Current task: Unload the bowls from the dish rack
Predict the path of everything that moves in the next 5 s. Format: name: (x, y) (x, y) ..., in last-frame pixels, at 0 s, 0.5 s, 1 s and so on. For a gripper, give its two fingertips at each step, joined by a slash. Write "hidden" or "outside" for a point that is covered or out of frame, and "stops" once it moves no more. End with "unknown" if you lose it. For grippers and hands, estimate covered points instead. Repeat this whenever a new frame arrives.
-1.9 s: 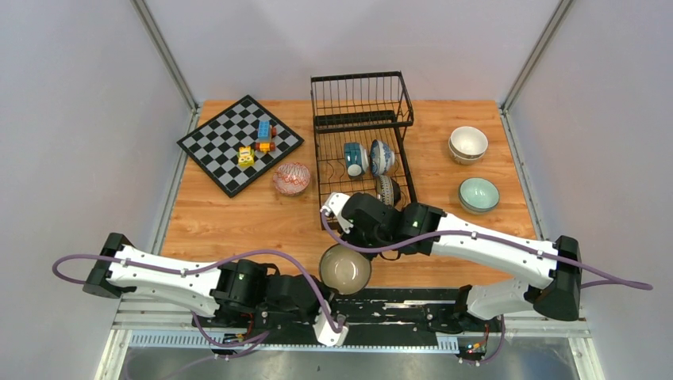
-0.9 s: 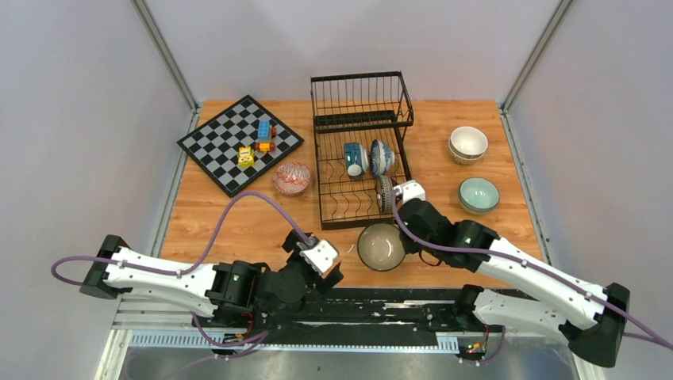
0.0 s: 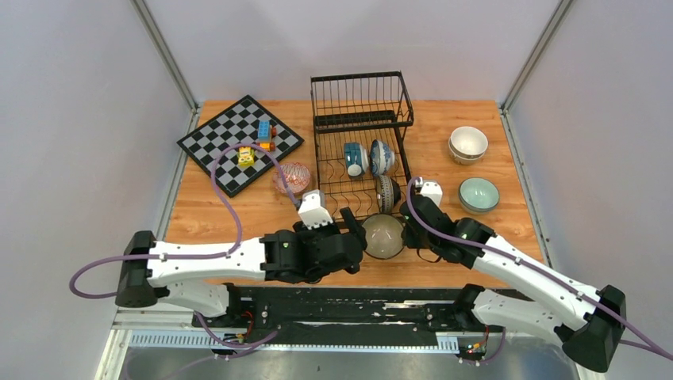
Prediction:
brown bowl with beige interior: (383, 236) (380, 236) (379, 237) (376, 239) (366, 241) (320, 217) (267, 206) (251, 221) (249, 215) stops
robot's left gripper: (331, 237)/(363, 228) (340, 243)/(362, 237) (349, 244)/(360, 241) (354, 241)/(357, 240) (345, 245)/(347, 244) (296, 216)/(297, 216) (236, 231)/(237, 230) (234, 235)/(235, 234) (234, 230)/(235, 229) (235, 227)/(236, 225) (228, 228)/(240, 213)
robot's right gripper: (404, 233)/(404, 233) (402, 233)/(402, 233) (400, 235)/(400, 235) (398, 235)/(398, 235) (378, 229)/(397, 228) (381, 227)/(398, 221) (379, 239)/(393, 232) (380, 245)/(393, 237) (381, 242)/(395, 234) (385, 238)/(399, 230) (385, 235)/(400, 227)

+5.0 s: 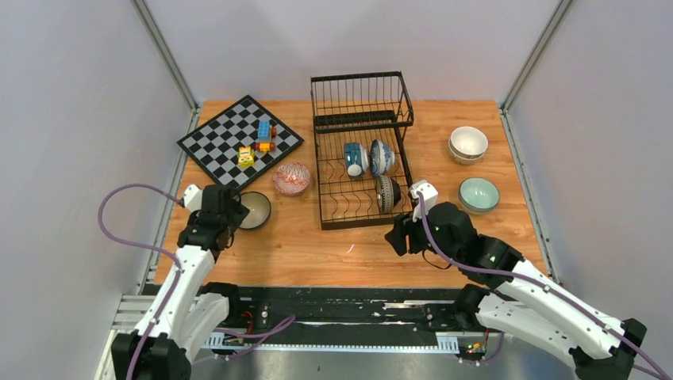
robot's left gripper: (227, 227)/(241, 209) (246, 197)/(273, 187) (298, 190)/(327, 200) (332, 203)/(360, 217) (363, 200)/(387, 206) (371, 206)/(387, 204) (379, 194)/(391, 192) (381, 193)/(392, 191) (386, 195)/(392, 193) (390, 193)/(393, 192) (394, 193)/(395, 193)
robot's right gripper: (386, 235)/(401, 226) (393, 220)/(412, 209) (397, 208)/(418, 201) (413, 202)/(434, 199) (417, 207)/(434, 210) (410, 216)/(425, 218) (407, 222)/(421, 224) stops

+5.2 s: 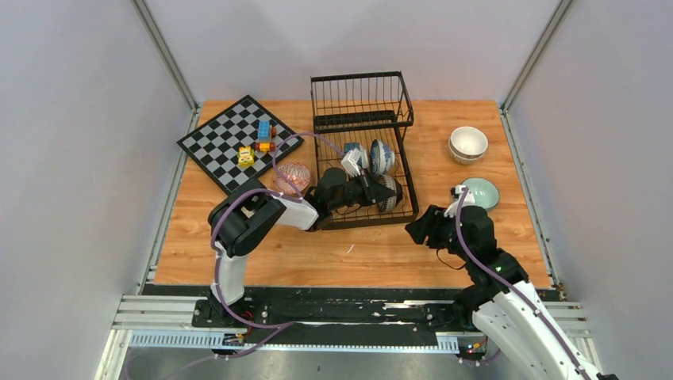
dark patterned bowl: (390, 193) (389, 193) (388, 193) (387, 193) (389, 189) (389, 189) (377, 195) (358, 202) (339, 209) (337, 227) (336, 246)
robot's left gripper: (394, 193)/(395, 193) (391, 192)/(392, 192) (389, 191)/(389, 191) (389, 190)/(389, 190) (391, 187)/(391, 187) (391, 185)/(391, 185) (384, 190)/(384, 190) (368, 193)/(369, 193) (346, 227)/(346, 228) (330, 257)/(330, 259) (329, 275)/(328, 276)
robot's right gripper: (407, 226)/(420, 227) (407, 226)/(421, 227) (407, 226)/(421, 227) (408, 226)/(421, 226) (408, 225)/(422, 226) (409, 225)/(423, 225) (413, 219)/(428, 219) (420, 209)/(436, 208) (408, 190)/(424, 185) (373, 211)/(386, 199) (352, 240)/(367, 223)

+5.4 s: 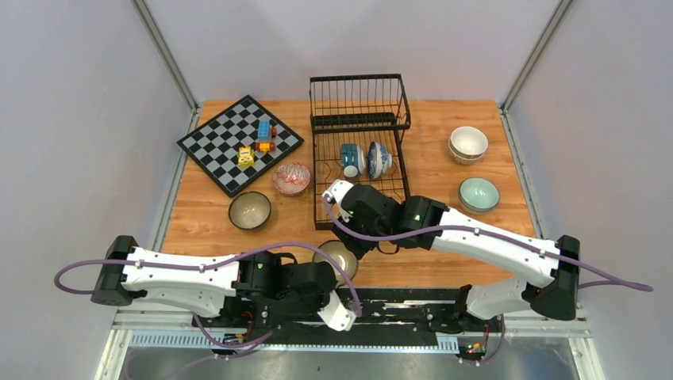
dark patterned bowl: (335, 262) (335, 263) (335, 263) (341, 260) (367, 243) (388, 222) (382, 221) (377, 222) (375, 223) stops
robot's left gripper: (328, 282)/(327, 284) (328, 282)/(328, 284) (328, 283)/(328, 284) (334, 276)/(331, 283) (328, 231)/(339, 268) (314, 214)/(346, 220) (329, 214)/(358, 202) (333, 222)/(363, 215) (344, 226)/(357, 223) (351, 226)/(358, 225) (352, 226)/(354, 225)
robot's right gripper: (347, 247)/(359, 232) (345, 253)/(355, 239) (348, 251)/(353, 245) (350, 244)/(350, 244) (376, 225)/(376, 225) (411, 213)/(411, 213) (399, 219)/(399, 219) (396, 222)/(396, 222) stops

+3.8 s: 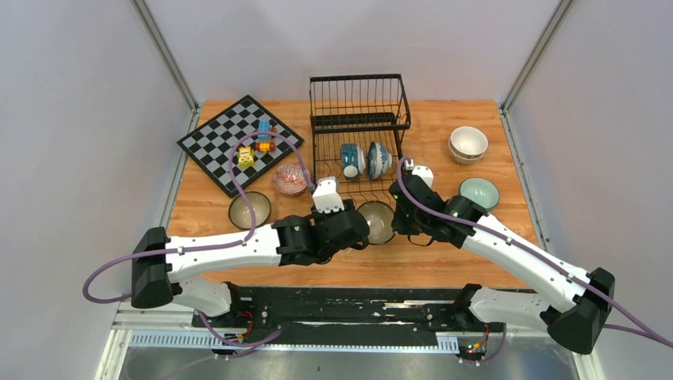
dark patterned bowl: (375, 223) (374, 224) (373, 225) (366, 226) (333, 216) (300, 206) (266, 200) (251, 204) stops
robot's left gripper: (342, 226)/(359, 223) (348, 226)/(358, 224) (352, 225)/(354, 225) (351, 230)/(352, 230) (346, 228)/(347, 228) (302, 208)/(303, 207) (247, 208)/(248, 208) (235, 216)/(236, 215) stops
robot's right gripper: (395, 223)/(395, 223) (394, 224)/(394, 224) (392, 225)/(392, 225) (383, 220)/(393, 221) (371, 217)/(403, 214) (392, 208)/(423, 197) (380, 229)/(405, 214) (375, 238)/(397, 223) stops

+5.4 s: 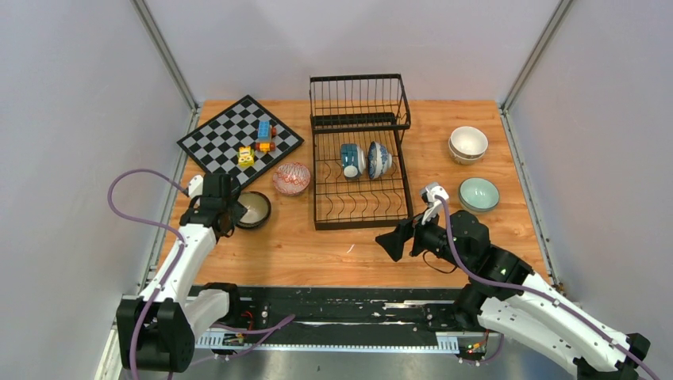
robot's left gripper: (232, 220)/(240, 211) (226, 219)/(237, 209) (227, 219)/(233, 213) (230, 219)/(233, 216) (232, 218)/(232, 218) (233, 219)/(233, 219) (236, 216)/(236, 216) (234, 218)/(241, 209) (221, 212)/(242, 194) (287, 196)/(310, 195) (330, 177)/(348, 176)
robot's right gripper: (376, 237)/(398, 223) (376, 237)/(398, 223) (376, 237)/(398, 223) (376, 238)/(398, 224) (375, 238)/(398, 224) (376, 236)/(399, 223) (376, 236)/(399, 223) (375, 237)/(398, 223) (378, 231)/(403, 217) (394, 210)/(423, 205) (402, 215)/(426, 215)

